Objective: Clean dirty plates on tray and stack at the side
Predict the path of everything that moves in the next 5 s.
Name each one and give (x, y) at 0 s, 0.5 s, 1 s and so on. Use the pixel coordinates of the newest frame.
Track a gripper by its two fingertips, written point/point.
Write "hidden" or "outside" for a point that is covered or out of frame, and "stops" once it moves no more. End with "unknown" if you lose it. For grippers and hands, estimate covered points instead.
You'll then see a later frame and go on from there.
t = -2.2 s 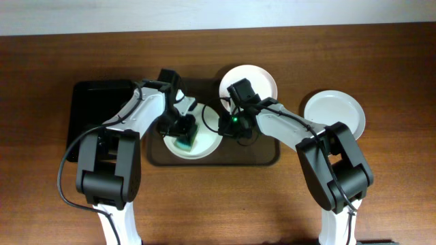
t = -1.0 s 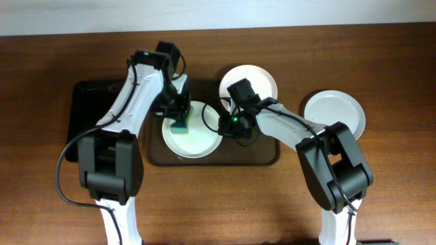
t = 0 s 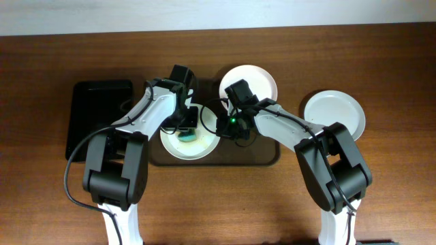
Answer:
green sponge: (187, 133) (174, 121) (165, 113) (174, 123) (182, 133) (185, 141) (169, 132) (163, 103) (165, 103) stops
pale green plate: (190, 132) (190, 132) (189, 133) (189, 133) (189, 133) (189, 134) (188, 134) (195, 130) (221, 109) (232, 91) (227, 101)
robot's left gripper: (186, 129)/(186, 129) (168, 127)/(168, 127) (163, 98)/(163, 98) (177, 123)/(177, 123) (194, 137)/(194, 137) (183, 137)/(183, 137) (164, 130)/(164, 130) (161, 99)/(161, 99) (166, 98)/(166, 98) (167, 101)/(167, 101) (167, 101)/(167, 101)
robot's right gripper: (219, 133)/(219, 133) (217, 134)/(217, 134) (218, 135)/(218, 135) (218, 135)/(219, 135) (219, 135)/(219, 135) (217, 135)/(218, 135) (216, 135)/(217, 135) (225, 133)/(225, 133) (251, 113)/(251, 113) (257, 102)/(257, 102) (250, 109)/(250, 109)

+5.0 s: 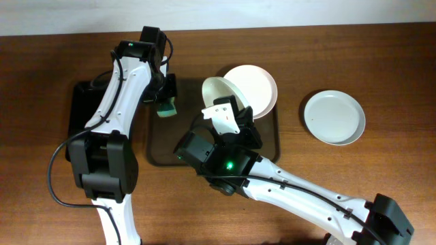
pale green plate: (227, 101) (233, 112) (275, 113) (334, 113) stops
robot's right gripper: (250, 109)/(250, 109) (250, 118)/(251, 118) (316, 109)/(316, 109) (364, 128)/(364, 128) (328, 93)/(348, 104) (281, 88)/(301, 93) (269, 98)/(278, 102) (263, 117)/(267, 119) (249, 114)/(261, 117) (262, 106)/(276, 110) (254, 117)/(264, 120)

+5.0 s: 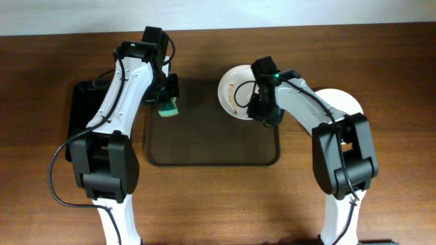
green sponge: (168, 106) (170, 106) (170, 106) (170, 106) (177, 111) (195, 122) hidden (201, 104) (201, 109) (200, 115) (197, 119)
pinkish white plate: (247, 93) (227, 112) (227, 112) (220, 115) (208, 116) (205, 111) (204, 108) (204, 110) (203, 112) (202, 114) (201, 116)
robot's left gripper: (169, 101)/(169, 101) (170, 101)/(170, 101) (170, 101)/(170, 101) (170, 101)/(170, 101) (176, 103)/(176, 103) (200, 113)/(200, 113) (185, 110)/(185, 110) (198, 115)/(198, 115) (185, 109)/(185, 109) (158, 93)/(158, 93) (204, 120)/(204, 120)
robot's right gripper: (254, 117)/(264, 120) (237, 132)/(250, 134) (247, 107)/(258, 104) (247, 113)/(250, 113) (234, 119)/(234, 119) (230, 117)/(231, 117) stops

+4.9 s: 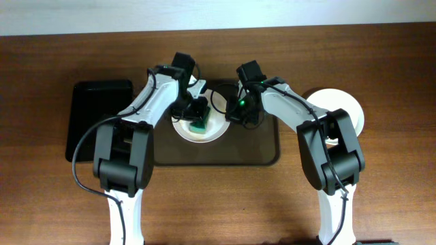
green sponge: (200, 120) (184, 112) (174, 103) (177, 96) (167, 94) (187, 108) (181, 118) (167, 101) (187, 114) (159, 92) (158, 78)
pinkish white plate: (201, 116) (201, 115) (201, 115) (202, 115) (202, 115) (202, 115) (199, 115) (202, 114) (202, 117) (203, 115) (240, 103)
robot's left gripper: (202, 120)/(202, 120) (177, 115)/(177, 115) (157, 90)/(157, 90) (199, 106)/(199, 106) (171, 105)/(171, 105) (188, 103)/(188, 103) (177, 116)/(177, 116) (165, 94)/(165, 94) (196, 110)/(196, 110) (143, 95)/(143, 95) (160, 70)/(160, 70)
robot's right gripper: (229, 120)/(229, 120) (228, 120)/(228, 120) (230, 120)/(230, 120) (230, 120)/(230, 120) (229, 120)/(230, 120) (230, 119)/(230, 119) (228, 120)/(228, 120) (231, 119)/(231, 119) (231, 119)/(231, 119) (231, 119)/(231, 119) (275, 98)/(275, 98)

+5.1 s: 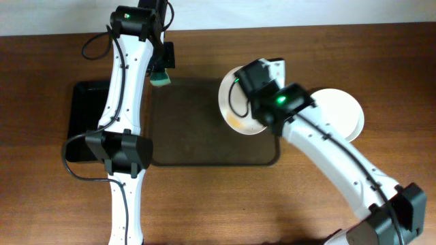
green sponge: (159, 76) (162, 79) (164, 82) (165, 82) (165, 82) (165, 82) (165, 82) (164, 83) (164, 84) (131, 100) (115, 120)
pinkish white plate: (249, 100) (249, 88) (248, 75) (245, 94) (273, 88) (314, 98) (346, 111) (339, 113) (333, 116) stops
robot's left gripper: (160, 69)/(160, 69) (166, 76)/(166, 76) (166, 76)/(166, 76) (166, 76)/(166, 76) (166, 77)/(166, 77) (166, 76)/(166, 76) (166, 76)/(166, 76) (166, 76)/(166, 76) (166, 77)/(166, 77) (140, 60)/(140, 60) (110, 119)/(110, 119)
robot's right gripper: (276, 97)/(277, 97) (278, 84)/(278, 84) (272, 81)/(272, 81) (271, 93)/(271, 93) (292, 98)/(292, 98) (367, 128)/(367, 128) (369, 132)/(369, 132) (361, 131)/(362, 132) (352, 133)/(361, 143) (348, 105)/(365, 115) (318, 100)/(336, 106)

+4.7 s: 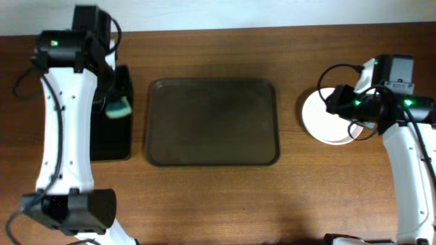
green sponge: (117, 107) (113, 128) (112, 126) stops
robot's left gripper: (117, 97)/(117, 97) (102, 122)/(117, 119) (76, 100)/(113, 93) (75, 99)/(112, 92) (75, 99)/(112, 92) (75, 99)/(112, 92) (75, 99)/(112, 92) (75, 102)/(113, 95) (88, 150)/(128, 144) (106, 154)/(144, 156) (106, 154)/(144, 156)
robot's right gripper: (326, 100)/(343, 107) (317, 101)/(335, 107) (324, 98)/(345, 104) (381, 142)/outside (343, 144)/(388, 146) (313, 144)/(349, 143) (307, 148)/(342, 146) stops

